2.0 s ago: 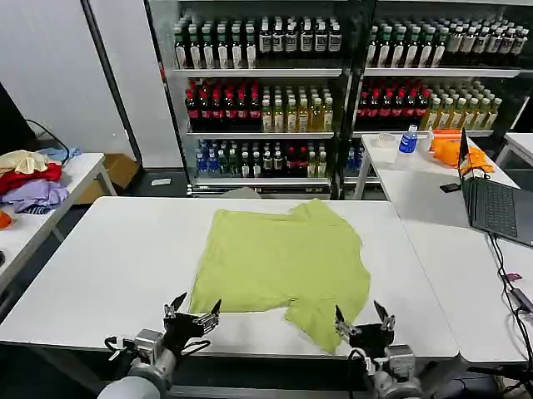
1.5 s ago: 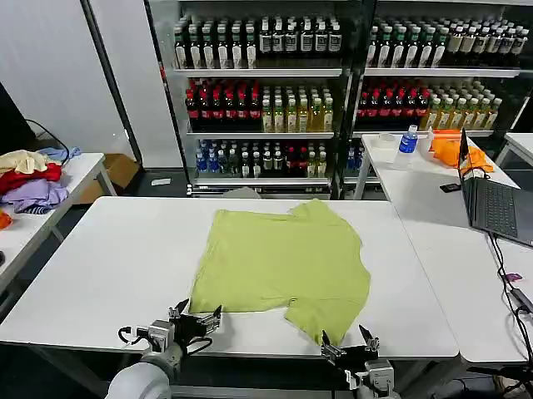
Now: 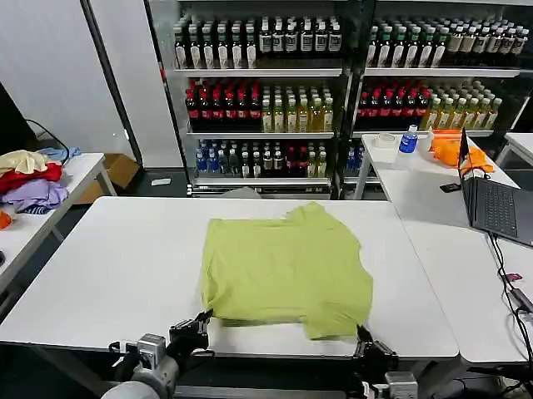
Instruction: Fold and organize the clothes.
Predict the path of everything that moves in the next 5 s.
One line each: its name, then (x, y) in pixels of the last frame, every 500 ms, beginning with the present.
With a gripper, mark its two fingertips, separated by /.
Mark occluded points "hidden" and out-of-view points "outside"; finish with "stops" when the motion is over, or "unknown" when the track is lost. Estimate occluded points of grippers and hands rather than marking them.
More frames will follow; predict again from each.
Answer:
lime green T-shirt: (288, 270) (288, 267) (287, 263) (287, 262) (285, 261) (284, 261) (284, 263) (284, 264) (284, 267) (287, 278) (291, 294)
robot's left gripper: (211, 311)/(212, 311) (211, 301)/(212, 302) (218, 292)/(219, 293) (225, 286)/(226, 286) (224, 279)/(225, 280) (208, 276)/(234, 282) (201, 282)/(228, 287) (211, 291)/(212, 291) (210, 294)/(211, 294) (209, 302)/(210, 303) (194, 318)/(223, 326)
robot's right gripper: (361, 322)/(361, 322) (382, 297)/(382, 297) (374, 277)/(374, 277) (362, 262)/(362, 262) (352, 254)/(352, 254) (333, 261)/(360, 253) (347, 276)/(375, 269) (362, 295)/(362, 295) (358, 305)/(358, 305) (365, 315)/(365, 315) (363, 332)/(395, 327)

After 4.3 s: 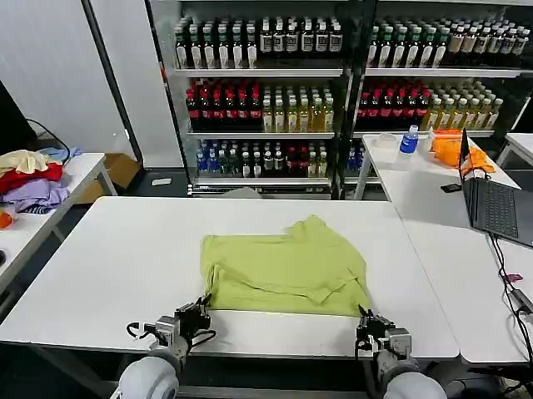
lime green T-shirt: (286, 271) (290, 288) (292, 298) (291, 298) (291, 299) (290, 299) (290, 299) (289, 299) (289, 299) (288, 302) (289, 307)
robot's left gripper: (210, 297)/(211, 297) (207, 315)/(208, 315) (187, 316)/(216, 323) (174, 289)/(203, 294) (182, 263)/(208, 266) (195, 261)/(220, 263) (209, 265)/(210, 265) (210, 269)/(211, 269) (212, 265)/(213, 265) (209, 259)/(210, 259) (212, 271)/(212, 271)
robot's right gripper: (361, 310)/(361, 310) (358, 328)/(388, 323) (369, 327)/(402, 321) (363, 285)/(395, 280) (339, 247)/(366, 244) (326, 237)/(350, 234) (324, 235)/(324, 235) (319, 239)/(319, 239) (322, 233)/(322, 233) (331, 225)/(331, 225) (345, 242)/(345, 242)

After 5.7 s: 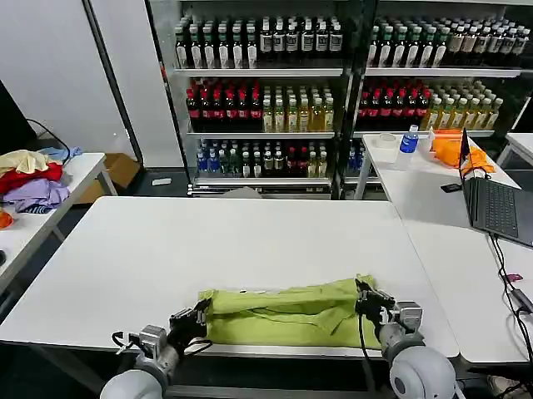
lime green T-shirt: (291, 315) (291, 316) (291, 316) (290, 316) (276, 314) (224, 306) (219, 304) (225, 304) (232, 303) stops
robot's left gripper: (209, 301)/(213, 302) (193, 299)/(221, 304) (210, 307)/(219, 307) (217, 310)/(218, 310) (205, 302)/(206, 302) (145, 285)/(146, 285) (140, 258)/(141, 258) (200, 263)/(201, 263) (234, 277)/(252, 265) (244, 282)/(264, 274) (194, 285)/(217, 278)
robot's right gripper: (342, 280)/(370, 279) (344, 290)/(373, 288) (345, 293)/(376, 290) (344, 292)/(375, 290) (346, 291)/(377, 288) (349, 287)/(380, 284) (350, 287)/(382, 285) (348, 287)/(379, 284) (348, 285)/(379, 282) stops

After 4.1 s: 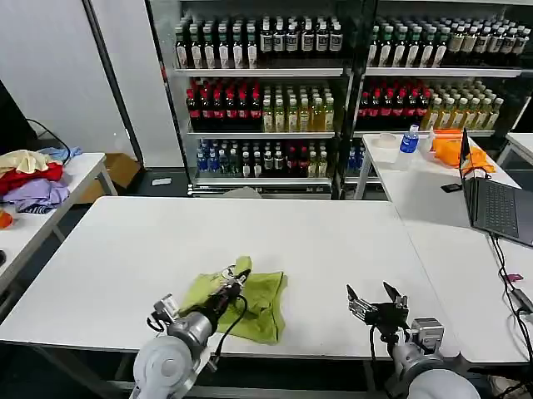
lime green T-shirt: (233, 303) (235, 304) (236, 305) (237, 305) (237, 305) (239, 305) (206, 296) (164, 284) (122, 273) (164, 273) (206, 273)
robot's left gripper: (239, 278)/(258, 267) (239, 282)/(260, 274) (188, 287)/(211, 280) (187, 294)/(209, 287) (205, 289)/(206, 289) (207, 289)/(207, 289) (190, 279)/(190, 279) (93, 231)/(93, 231) (136, 257)/(137, 257) (191, 269)/(192, 269) (248, 270)/(249, 270)
robot's right gripper: (348, 284)/(379, 282) (347, 282)/(378, 279) (347, 282)/(378, 279) (352, 282)/(384, 280) (353, 285)/(386, 282) (355, 288)/(388, 285) (358, 285)/(391, 283) (361, 279)/(394, 278) (366, 282)/(399, 282) (369, 286)/(402, 286) (371, 285)/(404, 285)

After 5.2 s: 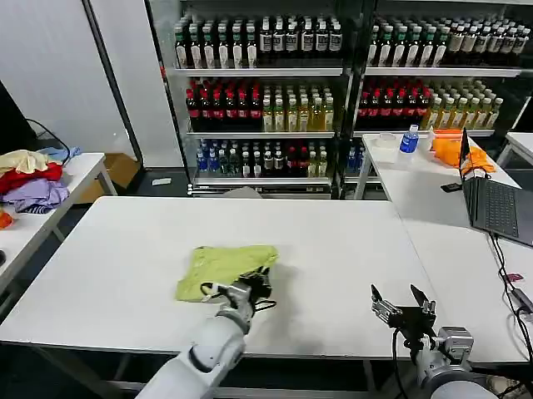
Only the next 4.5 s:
lime green T-shirt: (227, 272) (244, 271) (257, 270) (257, 270) (257, 270) (258, 270) (263, 268) (267, 266) stops
robot's left gripper: (270, 268)/(272, 268) (292, 250)/(318, 257) (239, 239)/(267, 242) (176, 252)/(205, 253) (164, 257)/(194, 258) (162, 260)/(193, 261) (164, 261)/(194, 262) (165, 260)/(195, 261) (164, 260)/(195, 262) (170, 262)/(201, 264)
robot's right gripper: (373, 284)/(406, 283) (374, 275)/(408, 273) (371, 260)/(405, 257) (338, 256)/(368, 254) (294, 246)/(320, 245) (293, 244)/(293, 244) (295, 243)/(295, 243) (287, 233)/(311, 229) (311, 230)/(338, 225) (343, 243)/(376, 239)

